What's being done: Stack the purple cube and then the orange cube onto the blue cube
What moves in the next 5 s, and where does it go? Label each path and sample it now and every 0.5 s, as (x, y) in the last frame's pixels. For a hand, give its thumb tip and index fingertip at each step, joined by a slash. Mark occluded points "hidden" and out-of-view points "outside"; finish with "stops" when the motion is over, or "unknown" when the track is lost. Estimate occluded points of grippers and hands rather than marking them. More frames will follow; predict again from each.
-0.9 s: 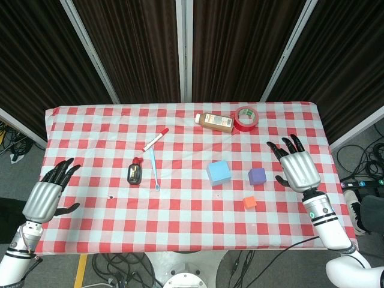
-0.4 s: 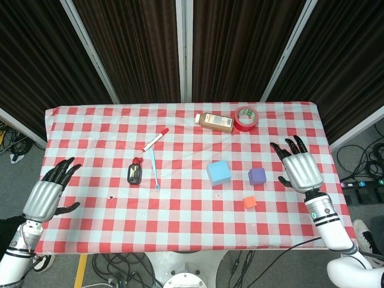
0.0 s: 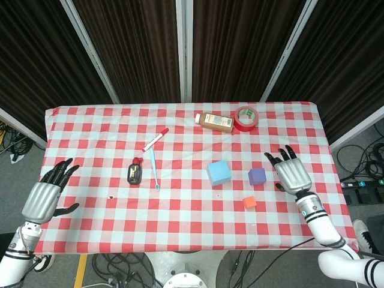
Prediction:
purple cube: (257, 176) (257, 176) (257, 176) (254, 171) (244, 165) (232, 166) (225, 168) stops
left robot hand: (79, 204)/(79, 166) (73, 203)/(72, 164) (72, 204)/(72, 165) (73, 203)/(72, 164) (72, 203)/(71, 164) (67, 205)/(64, 166) (63, 206)/(61, 166) (64, 204)/(62, 164) (65, 202)/(62, 162) (67, 202)/(64, 162) (69, 203)/(66, 164)
right robot hand: (276, 184)/(265, 153) (263, 186)/(249, 155) (260, 183)/(246, 153) (255, 177)/(242, 146) (246, 173)/(230, 140) (234, 174)/(215, 142) (226, 176)/(206, 145) (225, 175)/(205, 145) (227, 176)/(205, 144) (243, 183)/(226, 149) (263, 200)/(253, 167)

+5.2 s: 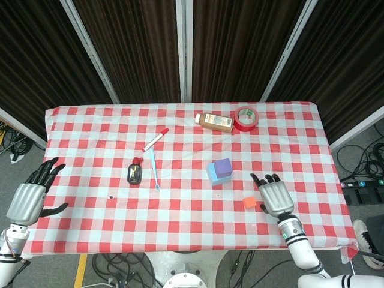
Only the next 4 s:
orange cube: (250, 202) (250, 202) (250, 202) (248, 193) (237, 171) (227, 161) (226, 164) stops
left robot hand: (68, 204)/(65, 164) (65, 204)/(62, 164) (64, 203)/(61, 164) (65, 202)/(61, 163) (66, 201)/(63, 161) (66, 199)/(62, 160) stops
right robot hand: (261, 205)/(251, 174) (254, 209)/(241, 181) (248, 207)/(235, 182) (248, 199)/(236, 174) (238, 178)/(224, 152) (228, 167)/(210, 143) (226, 169)/(209, 145) (224, 169)/(208, 146) (226, 172)/(206, 146)

